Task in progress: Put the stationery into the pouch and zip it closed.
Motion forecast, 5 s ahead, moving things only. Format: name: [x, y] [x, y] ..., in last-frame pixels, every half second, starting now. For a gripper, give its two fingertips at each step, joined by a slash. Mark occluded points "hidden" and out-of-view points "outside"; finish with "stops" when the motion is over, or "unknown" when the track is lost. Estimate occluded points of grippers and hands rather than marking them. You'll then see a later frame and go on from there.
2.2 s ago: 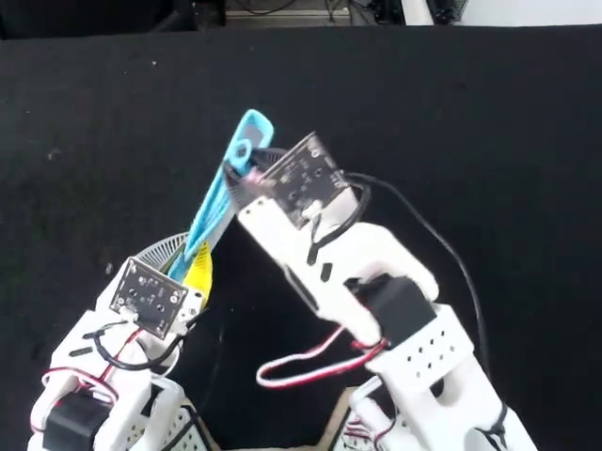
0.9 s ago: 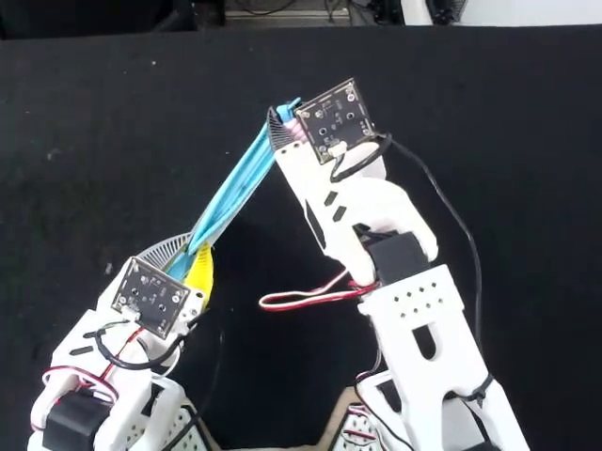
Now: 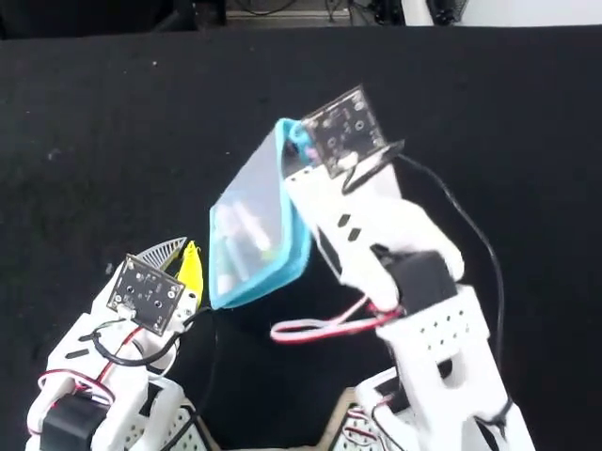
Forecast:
clear pouch with blue trim: [262, 220] [322, 241] [321, 251] [320, 260] [320, 264] [320, 264] [323, 265] [337, 271] [342, 272] [342, 272] [300, 248]
left gripper: [186, 238]/[193, 241] [186, 246]/[221, 260] [149, 255]/[174, 263] [113, 264]/[128, 267] [103, 269]/[113, 269] [110, 272]/[119, 272] [117, 274]/[124, 274] stops
right gripper: [286, 141]/[309, 131] [258, 136]/[310, 117] [311, 182]/[356, 168] [364, 229]/[401, 219] [380, 255]/[408, 249] [371, 269]/[388, 263] [372, 278]/[381, 274] [419, 273]/[427, 271] [461, 274]/[469, 275] [431, 276]/[439, 273] [388, 266]/[397, 263]

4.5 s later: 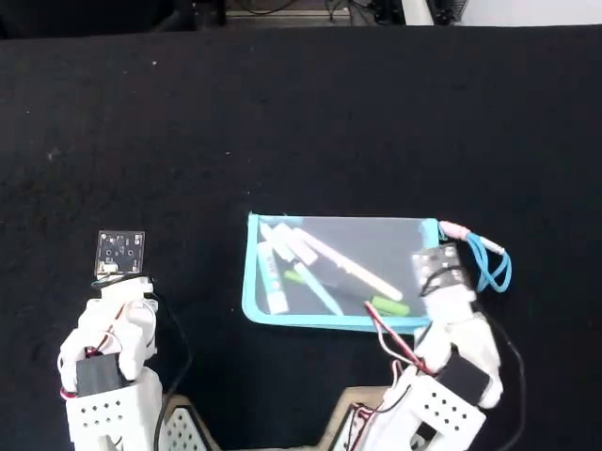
clear pouch with blue trim: [342, 272] [300, 248] [284, 237] stops
right gripper: [431, 276]/[439, 273] [388, 266]/[397, 263] [388, 264]/[396, 261] [415, 267]/[424, 267] [419, 267]/[427, 267] [407, 267]/[416, 267] stops

